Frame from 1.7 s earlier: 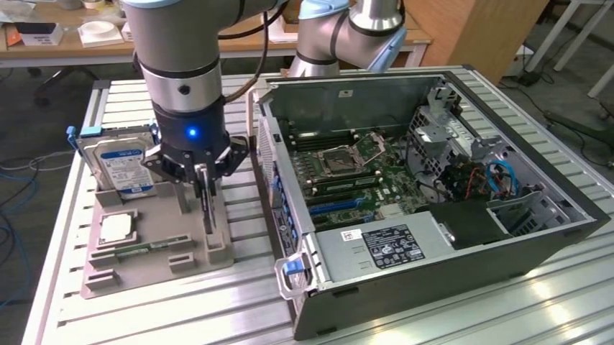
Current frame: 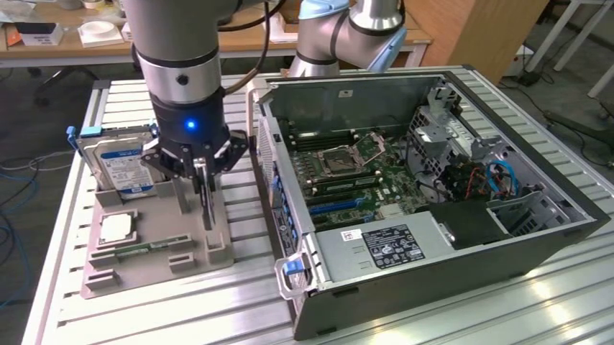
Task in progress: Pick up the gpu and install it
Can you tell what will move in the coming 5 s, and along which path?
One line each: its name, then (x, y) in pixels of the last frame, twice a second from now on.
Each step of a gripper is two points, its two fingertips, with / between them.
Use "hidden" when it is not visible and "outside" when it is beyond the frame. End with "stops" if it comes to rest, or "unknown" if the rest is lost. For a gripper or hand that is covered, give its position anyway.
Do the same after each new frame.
black graphics card: (204, 195) (204, 193) (203, 191) (203, 190) (203, 188) (202, 187) (202, 185) (202, 183) stops
gripper: (211, 189)/(199, 191) (211, 188)/(199, 190) (210, 187)/(199, 189) (210, 186)/(199, 188) (210, 185)/(198, 187) (210, 184)/(198, 185) (210, 182)/(198, 184) (209, 180)/(197, 181) stops

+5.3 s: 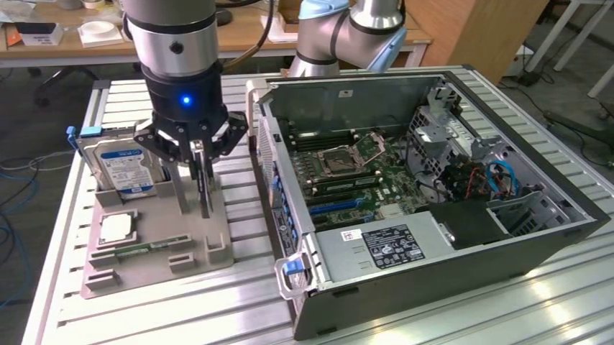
black graphics card: (201, 178) (201, 178) (201, 177) (201, 176) (200, 173) (200, 170) (200, 166) (199, 163) (199, 160) stops
gripper: (209, 176)/(196, 178) (208, 175)/(196, 177) (208, 175)/(196, 177) (208, 174)/(196, 176) (208, 171)/(195, 173) (207, 168)/(195, 170) (207, 165)/(194, 167) (206, 162)/(194, 164) (206, 160)/(193, 161) stops

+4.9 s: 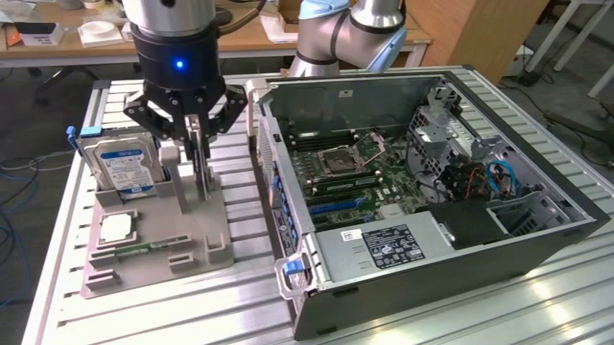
black graphics card: (198, 157) (198, 154) (197, 152) (196, 149) (196, 145) (195, 141) (194, 137) (194, 133) (193, 130) (192, 126) (192, 121)
gripper: (205, 157)/(192, 159) (205, 155)/(192, 156) (204, 152)/(191, 154) (204, 149)/(191, 151) (203, 146)/(190, 147) (203, 142)/(189, 144) (202, 139)/(189, 141) (202, 136)/(188, 138) (201, 133)/(187, 134) (200, 129)/(186, 131) (200, 125)/(186, 127)

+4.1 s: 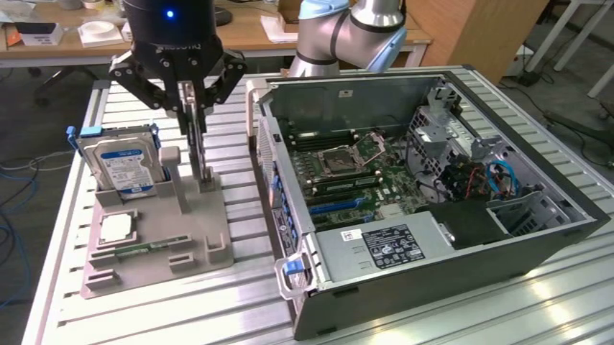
black graphics card: (193, 129) (192, 125) (191, 120) (191, 116) (190, 111) (190, 109) (189, 106) (192, 105) (198, 104) (206, 104) (213, 103)
gripper: (201, 132)/(187, 134) (200, 128)/(186, 130) (200, 125)/(185, 126) (199, 120)/(185, 122) (198, 116)/(184, 117) (197, 112)/(183, 113) (197, 111)/(183, 112) (199, 111)/(184, 112) (207, 110)/(192, 112) (214, 110)/(199, 111) (220, 109)/(206, 110)

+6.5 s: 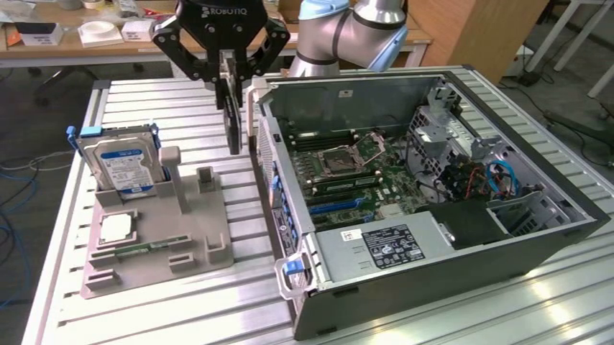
black graphics card: (231, 103) (236, 102) (242, 102) (247, 102) (252, 102) (258, 102) (264, 101) (270, 101) (277, 101) (283, 101) (289, 100)
gripper: (236, 108)/(222, 109) (241, 107)/(227, 108) (245, 107)/(232, 108) (250, 106)/(236, 108) (254, 106)/(241, 107) (259, 106)/(246, 107) (265, 105)/(252, 106) (271, 105)/(258, 106) (277, 104)/(264, 105) (284, 103)/(271, 105) (290, 103)/(277, 104)

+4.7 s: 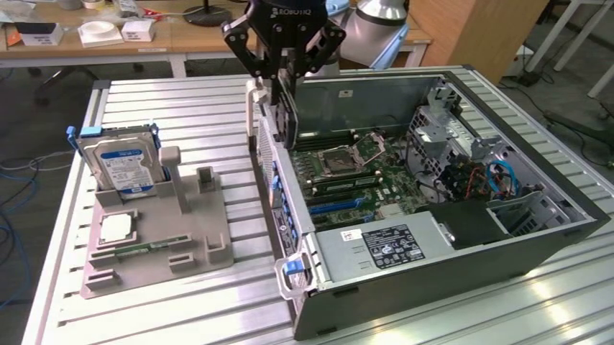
black graphics card: (286, 101) (292, 100) (298, 100) (304, 100) (309, 100) (315, 100) (321, 100) (326, 100) (332, 99) (337, 99) (343, 99)
gripper: (286, 103)/(274, 104) (292, 103)/(280, 104) (298, 102)/(286, 103) (304, 102)/(292, 103) (309, 101)/(297, 103) (315, 101)/(303, 102) (320, 100)/(308, 102) (326, 100)/(314, 101) (332, 99)/(320, 101) (336, 99)/(325, 100) (341, 99)/(330, 100)

